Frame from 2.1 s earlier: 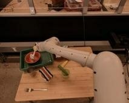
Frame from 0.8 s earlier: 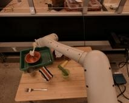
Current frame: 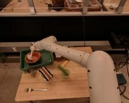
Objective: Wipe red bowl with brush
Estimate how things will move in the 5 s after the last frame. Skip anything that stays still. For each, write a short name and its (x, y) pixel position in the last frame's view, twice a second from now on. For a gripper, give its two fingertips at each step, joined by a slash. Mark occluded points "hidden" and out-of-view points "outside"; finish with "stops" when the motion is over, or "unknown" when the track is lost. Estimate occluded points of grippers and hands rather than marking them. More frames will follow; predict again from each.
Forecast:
white dish brush: (31, 53) (36, 53) (36, 51) (33, 51) (30, 53) (32, 54) (35, 53) (34, 51) (31, 52) (30, 55) (36, 54)
robot's right gripper: (33, 49)/(32, 49) (38, 49)/(37, 50) (38, 47)/(37, 47) (34, 47)/(34, 47) (31, 49)/(31, 49) (33, 51)/(32, 52) (37, 49)/(37, 50) (36, 47)/(35, 47) (31, 47)/(31, 48) (32, 51)/(31, 51) (37, 49)/(37, 50)

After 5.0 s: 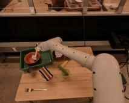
white dish brush: (36, 54) (34, 54) (31, 55) (29, 55) (35, 53) (33, 49) (27, 51) (26, 56) (33, 53) (34, 50) (29, 53)
red bowl: (32, 58) (32, 58) (31, 58) (31, 58) (31, 58) (31, 57) (31, 57) (30, 58) stops
robot's right gripper: (37, 49)/(37, 50) (37, 45)/(36, 46) (30, 48)/(29, 48) (31, 52)/(30, 52) (37, 49)/(36, 49) (35, 45)/(34, 45) (28, 46)/(28, 46) (28, 51)/(27, 52) (36, 49)/(35, 50) (36, 46)/(35, 47) (29, 46)/(29, 47)

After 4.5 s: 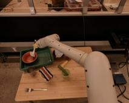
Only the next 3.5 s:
white dish brush: (34, 50) (29, 53) (26, 56) (31, 56) (33, 53) (30, 52) (30, 55) (31, 57)
red bowl: (29, 57) (29, 58) (29, 59) (30, 60) (31, 59) (31, 59) (31, 59) (30, 59)
robot's right gripper: (36, 46)/(35, 47) (29, 46)/(29, 47) (26, 52)/(25, 53) (32, 51)/(32, 52) (36, 48)/(35, 48) (30, 47)/(29, 47) (27, 51)/(26, 51) (33, 51)/(33, 51)

